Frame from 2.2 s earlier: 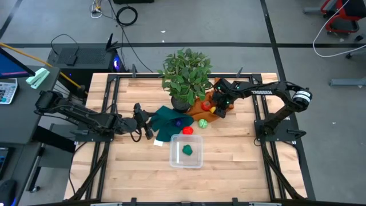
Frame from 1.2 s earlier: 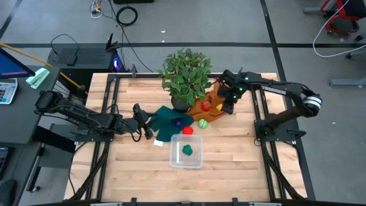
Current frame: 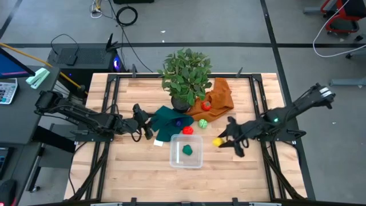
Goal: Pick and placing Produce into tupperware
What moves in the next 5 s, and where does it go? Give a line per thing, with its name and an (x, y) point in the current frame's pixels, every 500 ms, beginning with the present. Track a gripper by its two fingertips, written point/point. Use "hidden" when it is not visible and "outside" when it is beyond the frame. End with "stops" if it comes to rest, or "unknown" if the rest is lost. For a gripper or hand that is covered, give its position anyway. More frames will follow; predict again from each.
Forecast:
yellow toy lemon: (218, 142) (207, 146) (195, 150) (186, 154) (186, 154) (187, 153) (187, 151) (187, 151) (189, 153) (189, 157) (190, 159)
robot's right gripper: (219, 144)/(218, 139) (202, 152)/(201, 147) (192, 155)/(191, 150) (188, 159)/(186, 154) (188, 158)/(186, 153) (188, 155)/(186, 149) (188, 154)/(186, 148) (189, 154)/(187, 148) (190, 154)/(188, 147) (190, 152)/(188, 144) (209, 139)/(209, 132)

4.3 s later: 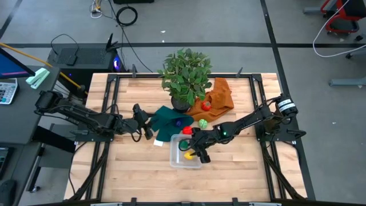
robot's right gripper: (190, 155)/(188, 147) (202, 144)/(201, 137) (219, 124)/(222, 118) (219, 109)/(223, 105) (219, 98)/(223, 95) (211, 102)/(215, 99) (206, 109)/(209, 101) (205, 108)/(209, 98) (204, 110)/(207, 101) stops

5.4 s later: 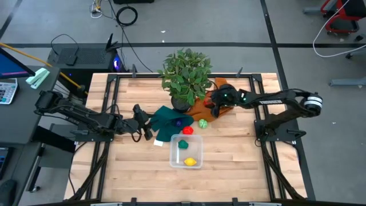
red toy tomato: (209, 103) (205, 118) (201, 134) (197, 149) (189, 149) stops
robot's left gripper: (156, 115)/(158, 120) (156, 115)/(158, 120) (156, 115)/(158, 120) (156, 115)/(158, 120) (156, 115)/(158, 120) (156, 115)/(158, 120) (161, 133)/(161, 138) (163, 137)/(162, 142) stops
robot's right gripper: (205, 105)/(208, 99) (211, 122)/(212, 115) (206, 143)/(204, 136) (197, 154)/(195, 145) (189, 153)/(187, 145) (190, 153)/(188, 145) stops

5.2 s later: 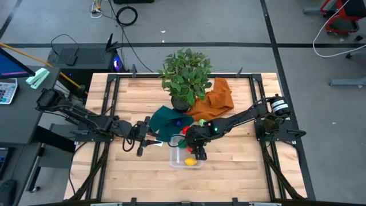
robot's right gripper: (192, 152)/(191, 144) (192, 154)/(190, 144) (191, 152)/(190, 142) (198, 144)/(197, 135) (209, 131)/(211, 122) (212, 127)/(215, 119) (207, 127)/(208, 118) (204, 127)/(205, 119) (203, 127)/(203, 119) (204, 128)/(202, 119) (202, 128)/(200, 120)

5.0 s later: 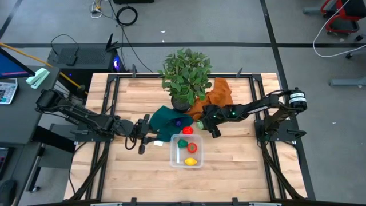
light green toy cabbage: (201, 124) (197, 124) (199, 121) (200, 127) (198, 138) (192, 147) (186, 151) (184, 152) (183, 153) (181, 157) (182, 155)
robot's left gripper: (162, 134)/(162, 139) (162, 134)/(161, 139) (162, 134)/(161, 139) (163, 131)/(162, 135) (166, 138)/(166, 142) stops
robot's right gripper: (202, 128)/(199, 120) (198, 127)/(195, 119) (199, 123)/(197, 116) (201, 133)/(199, 125) (199, 142)/(197, 134) (190, 152)/(187, 144) (184, 159)/(180, 151) (185, 156)/(182, 149) (186, 157)/(182, 149) (186, 157)/(182, 148) (191, 146)/(188, 138)

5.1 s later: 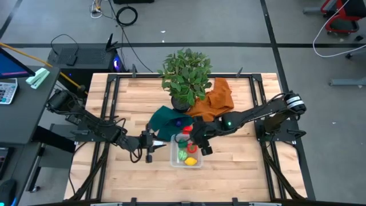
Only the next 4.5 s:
robot's left gripper: (166, 140)/(166, 144) (167, 133)/(168, 137) (170, 123)/(171, 126) (175, 123)/(177, 126) (179, 120)/(181, 122) (178, 117)/(180, 118) (178, 118)/(182, 122) (175, 120)/(181, 124) stops
robot's right gripper: (193, 144)/(190, 136) (205, 136)/(204, 129) (205, 135)/(206, 127) (204, 133)/(205, 126) stops

